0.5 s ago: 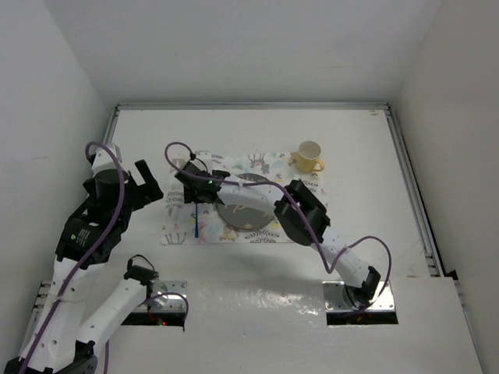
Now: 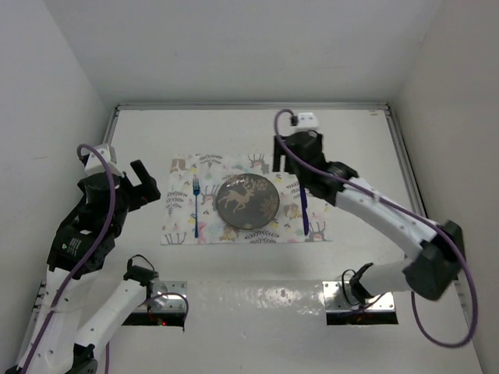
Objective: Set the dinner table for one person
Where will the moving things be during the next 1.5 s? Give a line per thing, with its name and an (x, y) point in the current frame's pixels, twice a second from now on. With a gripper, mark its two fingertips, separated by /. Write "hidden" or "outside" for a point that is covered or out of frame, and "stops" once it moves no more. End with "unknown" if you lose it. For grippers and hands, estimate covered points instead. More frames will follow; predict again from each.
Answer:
robot's right gripper: (276, 156)/(301, 155) (338, 181)/(373, 183) (346, 198)/(380, 201) (336, 204)/(369, 201)

